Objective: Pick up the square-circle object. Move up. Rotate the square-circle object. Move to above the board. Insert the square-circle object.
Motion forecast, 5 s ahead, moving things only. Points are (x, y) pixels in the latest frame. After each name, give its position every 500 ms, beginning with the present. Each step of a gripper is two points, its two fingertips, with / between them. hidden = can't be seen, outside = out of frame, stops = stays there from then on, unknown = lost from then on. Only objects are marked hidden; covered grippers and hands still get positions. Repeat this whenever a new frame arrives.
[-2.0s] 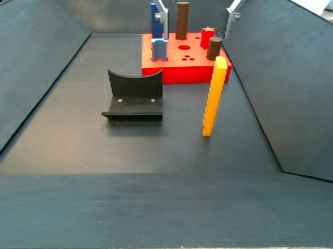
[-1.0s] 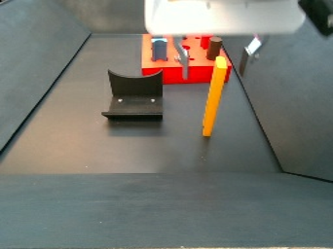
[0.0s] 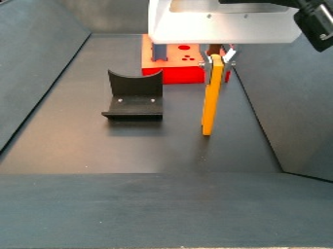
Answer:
yellow two-pronged square-circle peg: (211, 95) (210, 94) (214, 71) (214, 44) (214, 22) stops
gripper: (203, 81)/(224, 81) (202, 81)/(223, 81) (205, 55)/(228, 56) (207, 10)/(230, 11) outside outside/(229, 0) outside/(227, 1) outside/(225, 1) outside/(221, 1) outside/(217, 1) outside/(213, 0)

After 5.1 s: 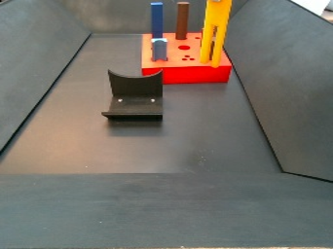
yellow two-pronged square-circle peg: (216, 22) (215, 22) (215, 23) (214, 28) (211, 54) (207, 73) stops
gripper: outside/(212, 0) outside outside (229, 3)/(207, 3) (222, 36)/(203, 36) (218, 58)/(200, 58) (217, 58)/(199, 58) (228, 58)/(188, 58) (235, 31)/(191, 30) (235, 25)/(194, 29) (230, 23)/(199, 32)

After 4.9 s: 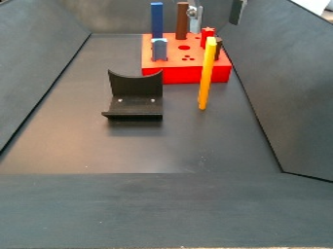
yellow two-pronged square-circle peg: (207, 73) (207, 73) (207, 73) (207, 73) (207, 73) (207, 73) (207, 73) (207, 73) (207, 73) (207, 73) (212, 55)
gripper: (231, 24)/(198, 31) (225, 22)/(204, 34) (217, 20)/(213, 35) (210, 20)/(221, 36) (203, 20)/(229, 36) (197, 22)/(235, 34) (194, 24)/(238, 32) (192, 26)/(238, 29) (193, 36)/(237, 37) (190, 63)/(231, 62) (203, 51)/(222, 52)

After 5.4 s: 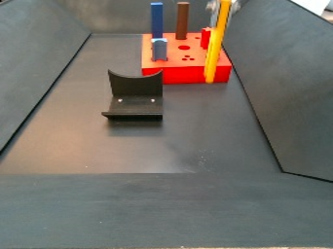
yellow two-pronged square-circle peg: (216, 41) (213, 15) (206, 0) hidden hidden hidden hidden hidden (208, 0) (208, 0) (207, 3)
gripper: (209, 24)/(229, 25) outside outside outside outside outside outside outside outside outside outside

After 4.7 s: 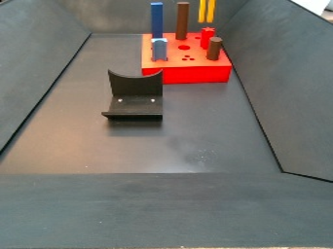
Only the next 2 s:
yellow two-pronged square-circle peg: (209, 0) (206, 5) (206, 11) (203, 14) (210, 17)
gripper: outside outside outside/(207, 0) outside/(203, 2) (209, 4)/(211, 7)

